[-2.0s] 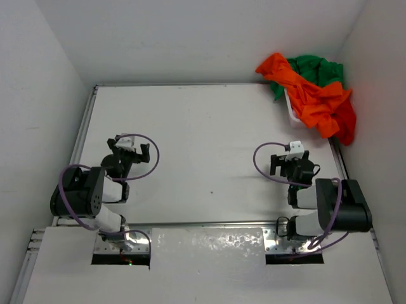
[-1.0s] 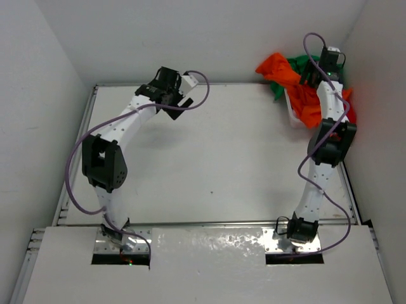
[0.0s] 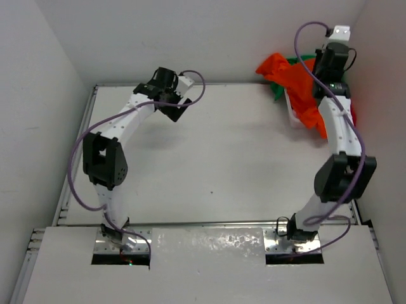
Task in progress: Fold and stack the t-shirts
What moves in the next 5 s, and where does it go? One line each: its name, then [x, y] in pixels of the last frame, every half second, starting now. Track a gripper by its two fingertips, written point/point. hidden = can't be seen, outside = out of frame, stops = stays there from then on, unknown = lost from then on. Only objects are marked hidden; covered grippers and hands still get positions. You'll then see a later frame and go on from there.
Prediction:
orange t-shirt: [306, 91] [251, 128] [196, 165] [168, 183] [167, 182] [165, 176] [171, 135] [127, 141] [189, 177] [197, 177] [197, 177]
robot's left gripper: [162, 103]/[178, 117] [129, 88]/[151, 98] [120, 77]/[145, 87] [124, 100]/[145, 112] [100, 135]/[121, 139] [101, 141]/[123, 146] [90, 107]/[114, 113] [88, 83]/[113, 89] [103, 87]/[124, 94] [142, 159]/[149, 173] [148, 185]/[153, 196]
robot's right gripper: [327, 63]/[327, 63] outside [214, 33]/[217, 33] [210, 117]/[224, 111] [179, 204]/[178, 190] [162, 209]/[162, 209] [170, 143]/[171, 143] [144, 94]/[144, 94] [236, 163]/[242, 165] [245, 143]/[251, 142] [228, 180]/[233, 178]

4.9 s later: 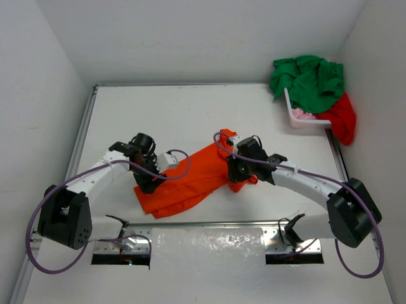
orange t-shirt: [197, 177] [197, 177] [197, 177] [194, 175] [180, 162] [173, 160] [172, 161] [173, 161] [175, 161] [175, 161] [192, 154]
robot's left gripper: [148, 181]/[153, 192] [148, 193]/[149, 194] [150, 190]/[151, 191] [151, 172]/[151, 173] [137, 111]/[138, 112] [141, 141]/[142, 142] [123, 143]/[124, 143] [126, 143]/[127, 144] [126, 142]/[128, 142] [126, 142]/[127, 142] [128, 116]/[130, 117]
robot's right gripper: [228, 178]/[233, 176] [228, 179]/[236, 176] [225, 175]/[229, 173] [232, 160]/[232, 160] [273, 106]/[275, 106] [200, 167]/[208, 160] [163, 179]/[174, 168] [166, 177]/[176, 169] [177, 177]/[181, 174] [185, 175]/[185, 175] [232, 130]/[232, 129]

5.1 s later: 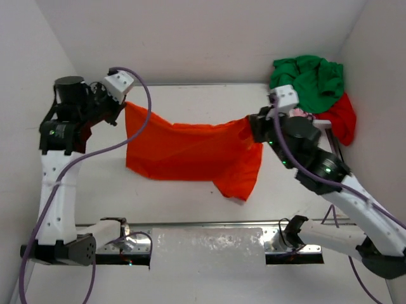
orange t-shirt: [197, 152] [224, 138] [200, 136] [198, 76] [208, 60] [206, 128] [203, 146] [202, 141] [202, 139] stops
robot's left gripper: [126, 102]/[127, 103] [107, 78]/[108, 80] [126, 68]/[128, 68] [126, 17]/[127, 17] [127, 48]/[128, 48] [132, 148]/[133, 149] [131, 170]/[132, 170] [133, 147]/[134, 147] [133, 149]/[134, 149] [133, 146]/[134, 146] [134, 143]/[135, 143]
robot's right gripper: [250, 114]/[251, 114] [321, 73]/[322, 73] [263, 30]/[263, 30] [271, 11]/[272, 11] [275, 53]/[275, 53] [253, 161]/[253, 161] [252, 177]/[252, 177] [250, 146]/[250, 146] [245, 139]/[245, 139] [243, 130]/[244, 130] [245, 130]/[246, 130]

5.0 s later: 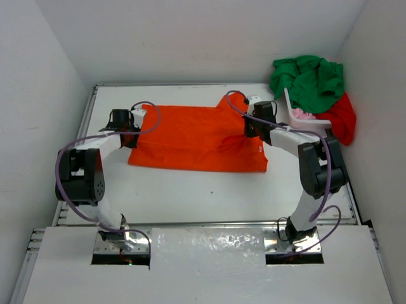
orange t-shirt: [202, 136] [202, 136] [202, 136] [202, 136] [202, 136] [202, 136] [201, 136] [200, 156] [200, 167] stops
robot's left gripper: [134, 143]/[135, 143] [128, 136]/[135, 138] [170, 102]/[177, 106] [135, 136]/[142, 139] [124, 141]/[135, 145] [126, 155]/[138, 158] [135, 158]/[136, 158] [126, 180]/[128, 181] [109, 157]/[128, 166] [127, 138]/[141, 140] [133, 136]/[146, 137]
robot's right gripper: [245, 130]/[246, 130] [242, 113]/[253, 112] [238, 135]/[239, 134] [218, 138]/[218, 138] [217, 125]/[232, 123] [251, 165]/[270, 169] [255, 166]/[256, 166] [263, 190]/[263, 190] [264, 167]/[277, 169] [244, 118]/[255, 119] [233, 117]/[242, 117]

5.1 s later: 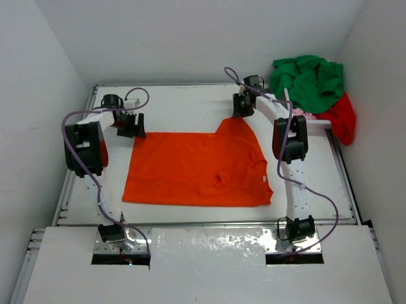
orange t-shirt: [200, 167] [200, 168] [198, 177] [198, 179] [198, 180] stops
robot's left gripper: [135, 136]/[147, 137] [140, 140]/[141, 141] [132, 153]/[133, 154] [131, 160]/[132, 161] [124, 171]/[132, 178] [130, 154]/[138, 160] [134, 170]/[135, 171] [127, 178]/[134, 184] [157, 115]/[167, 128] [146, 156]/[156, 165] [141, 162]/[152, 170]
robot's right gripper: [234, 117]/[240, 117] [241, 131]/[242, 131] [255, 161]/[255, 161] [256, 167]/[256, 167] [255, 179]/[255, 179] [255, 179]/[256, 179] [255, 179]/[256, 179] [256, 180]/[256, 180] [249, 184]/[259, 183] [239, 162]/[239, 162] [234, 176]/[234, 176]

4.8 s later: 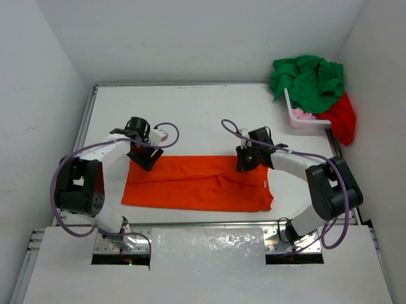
robot's left gripper: [141, 161]/[151, 169] [141, 161]/[151, 170] [142, 154]/[153, 163] [142, 154]/[153, 163] [142, 156]/[153, 165] [123, 145]/[136, 152] [133, 141]/[145, 148] [223, 165]/[227, 177] [224, 180]/[226, 189] [225, 172]/[227, 187] [174, 140]/[184, 151]
robot's right gripper: [236, 169]/[236, 169] [234, 188]/[234, 188] [230, 177]/[231, 176] [231, 182]/[235, 180] [225, 185]/[225, 184] [237, 162]/[247, 160] [253, 174]/[254, 174] [244, 183]/[244, 183] [247, 188]/[247, 188] [256, 176]/[257, 176] [249, 161]/[255, 162]

